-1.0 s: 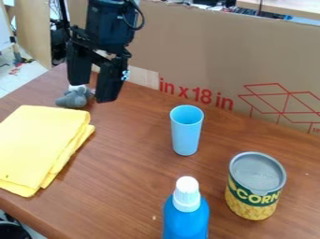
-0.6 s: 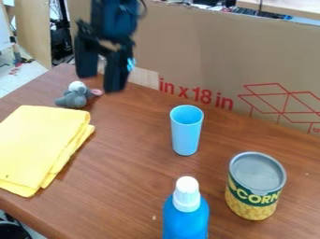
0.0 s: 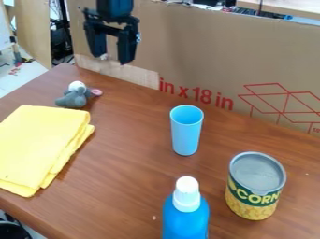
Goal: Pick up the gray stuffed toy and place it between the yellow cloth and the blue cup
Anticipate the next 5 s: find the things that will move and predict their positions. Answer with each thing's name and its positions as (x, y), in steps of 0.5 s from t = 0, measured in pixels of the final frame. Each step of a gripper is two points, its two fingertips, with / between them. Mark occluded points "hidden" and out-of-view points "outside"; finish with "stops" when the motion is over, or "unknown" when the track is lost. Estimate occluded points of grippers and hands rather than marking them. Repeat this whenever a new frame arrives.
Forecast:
gray stuffed toy: (77, 96) (77, 96) (77, 96) (77, 96) (77, 97) (78, 84) (84, 82) (90, 101) (108, 128) (124, 150) (131, 154)
black robot gripper: (99, 55)/(126, 63) (85, 66)/(111, 75) (76, 77)/(101, 85) (66, 87)/(91, 95) (65, 93)/(86, 99) (67, 83)/(83, 87) (72, 81)/(88, 86) (76, 99)/(92, 103) (93, 126)/(110, 130) (110, 144)/(128, 148) (115, 134)/(142, 137)

